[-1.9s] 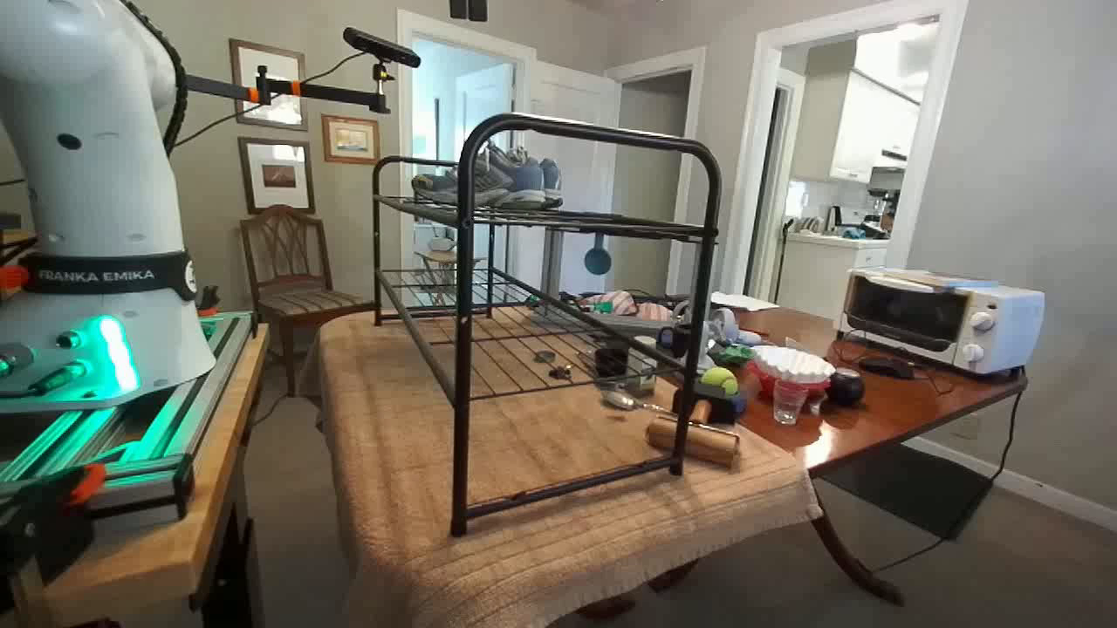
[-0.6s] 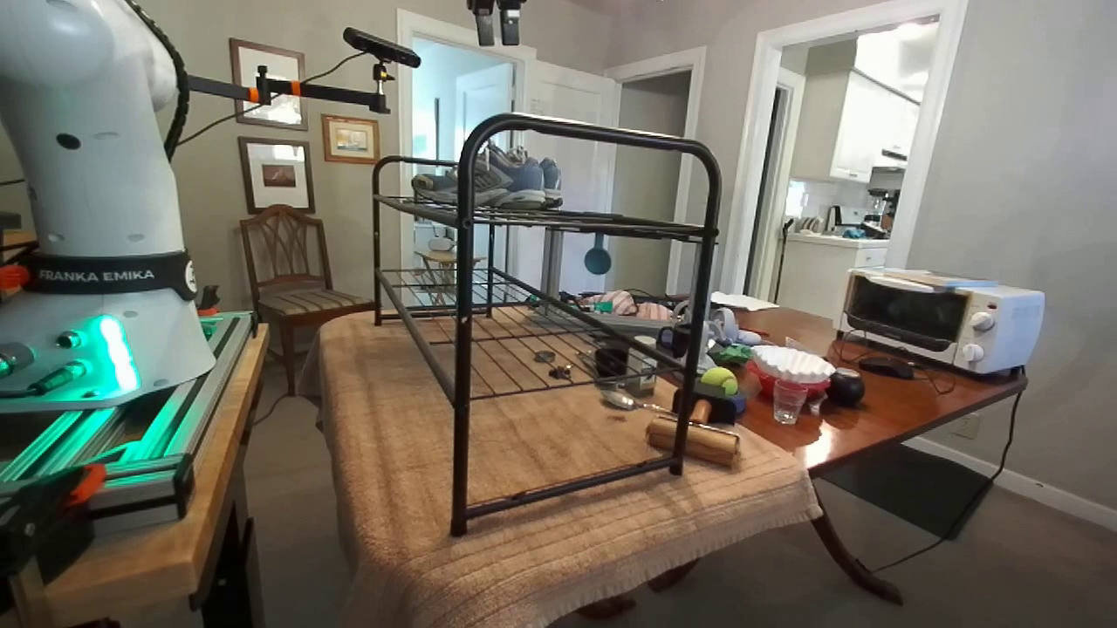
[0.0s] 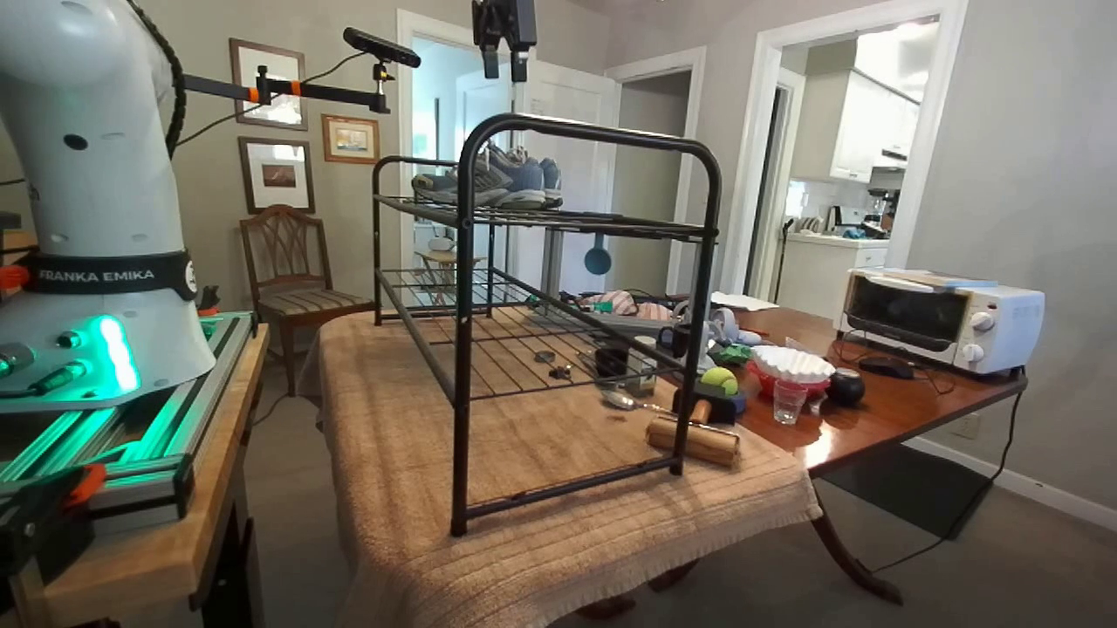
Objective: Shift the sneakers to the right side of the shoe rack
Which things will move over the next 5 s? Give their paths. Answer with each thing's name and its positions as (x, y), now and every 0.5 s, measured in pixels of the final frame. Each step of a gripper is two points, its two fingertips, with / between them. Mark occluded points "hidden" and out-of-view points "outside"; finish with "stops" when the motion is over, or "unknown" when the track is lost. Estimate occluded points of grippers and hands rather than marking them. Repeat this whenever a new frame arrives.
gray and blue sneaker: (483, 180) (483, 180) (483, 180) (483, 180) (483, 180) (483, 180) (483, 180) (482, 179) (477, 179) (473, 175) (472, 158)
gripper: (519, 84)/(493, 81) (521, 87)/(494, 84) (537, 90)/(510, 88) (543, 114)/(515, 110) (540, 124)/(514, 119) (535, 145)/(512, 138) (532, 161)/(512, 153) (527, 179)/(511, 171) (520, 183)/(515, 181) (519, 179)/(517, 179) (520, 163)/(517, 162)

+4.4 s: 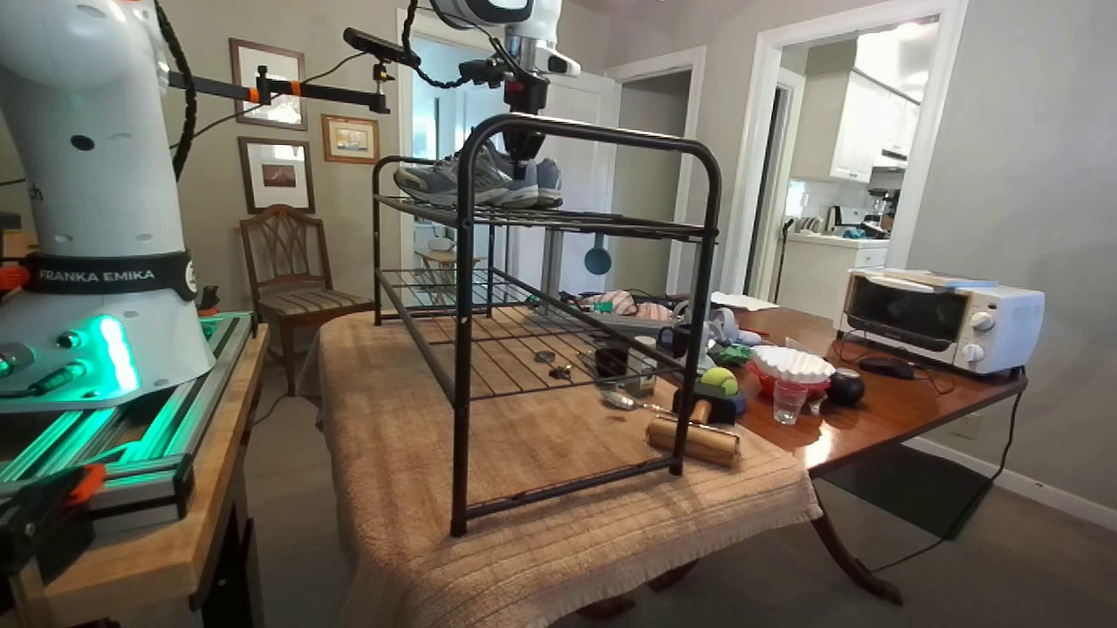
gray and blue sneaker: (473, 178) (472, 161) (472, 144) (472, 133) (478, 144) (488, 167) (492, 180) stops
gripper: (519, 180)/(516, 179) (520, 169)/(517, 168) (521, 139)/(519, 138) (538, 134)/(535, 134) (546, 140)/(542, 140) (553, 155)/(549, 156) (571, 150)/(546, 155) (573, 122)/(539, 126) (576, 127)/(551, 126) (573, 147)/(551, 141) (561, 157)/(539, 150)

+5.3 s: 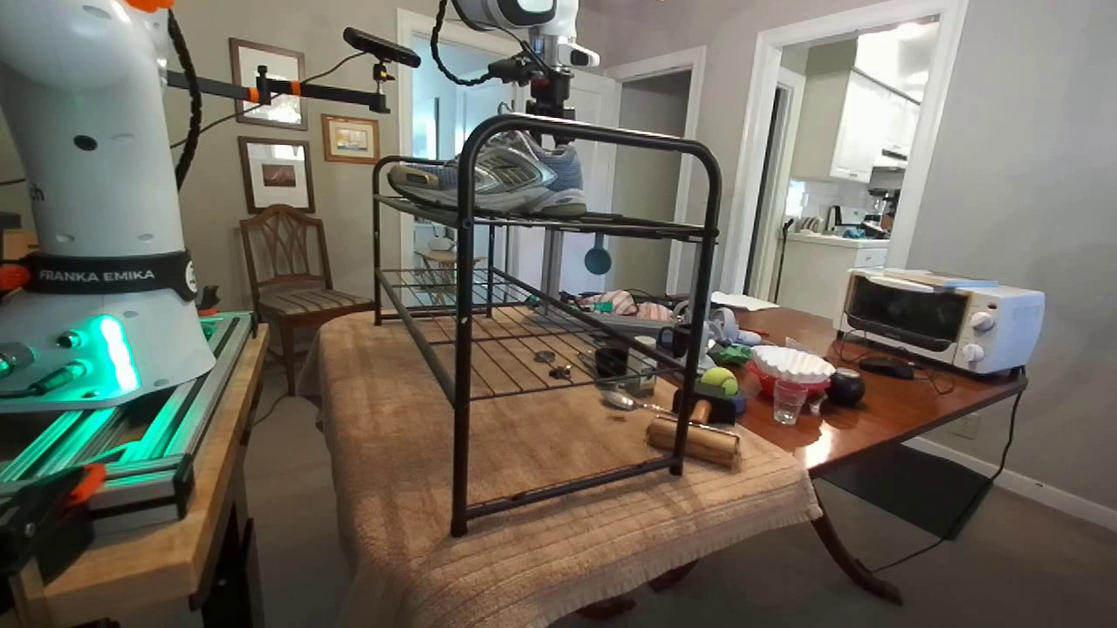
gripper: (559, 164)/(537, 157) (556, 175)/(534, 166) (556, 178)/(535, 169) (551, 183)/(537, 177) (543, 184)/(540, 182) (539, 184)/(536, 183) (541, 180)/(538, 179) (539, 173)/(535, 172) (536, 176)/(532, 175) (543, 179)/(539, 179) (550, 178)/(540, 178)

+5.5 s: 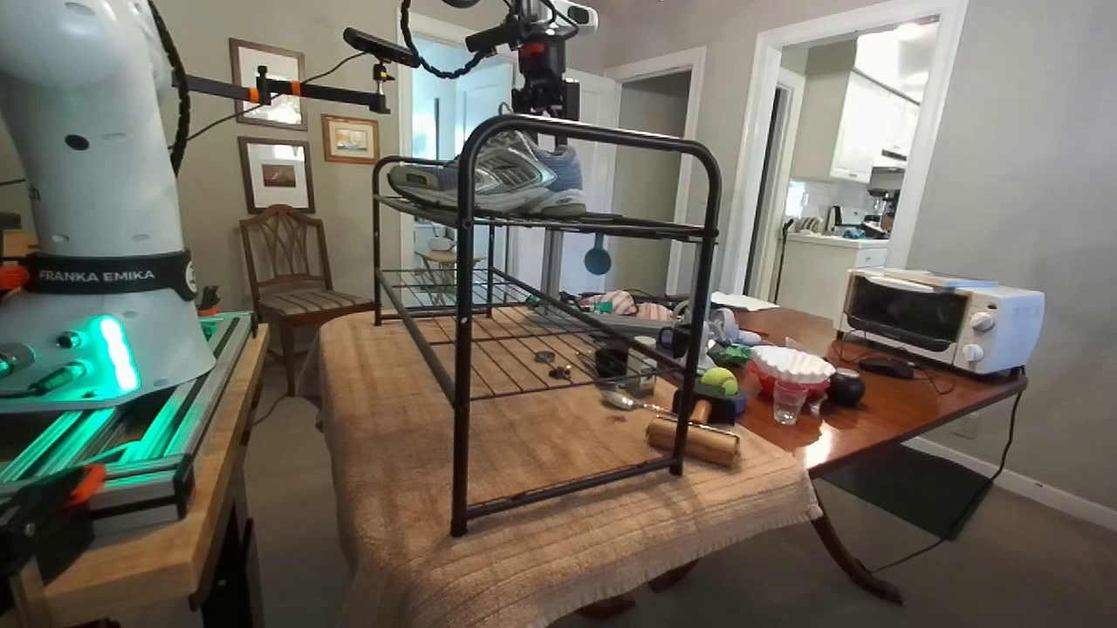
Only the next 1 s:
gripper: (561, 152)/(534, 153) (546, 114)/(520, 119) (524, 97)/(501, 106)

